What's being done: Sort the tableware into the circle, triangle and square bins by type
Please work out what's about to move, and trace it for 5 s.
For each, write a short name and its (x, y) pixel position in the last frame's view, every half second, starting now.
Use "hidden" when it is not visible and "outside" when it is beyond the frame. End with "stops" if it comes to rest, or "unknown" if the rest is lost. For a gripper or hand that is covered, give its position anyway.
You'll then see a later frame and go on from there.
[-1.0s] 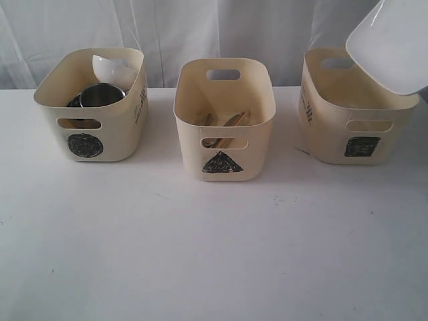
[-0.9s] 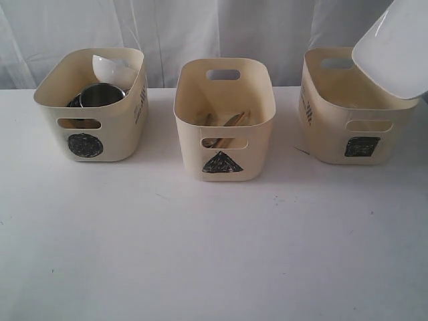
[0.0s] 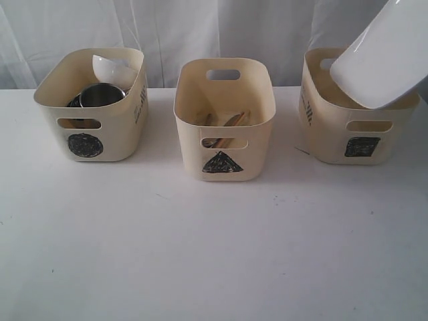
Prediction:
white square plate: (390, 51) (389, 62) (376, 79) (373, 82) stops

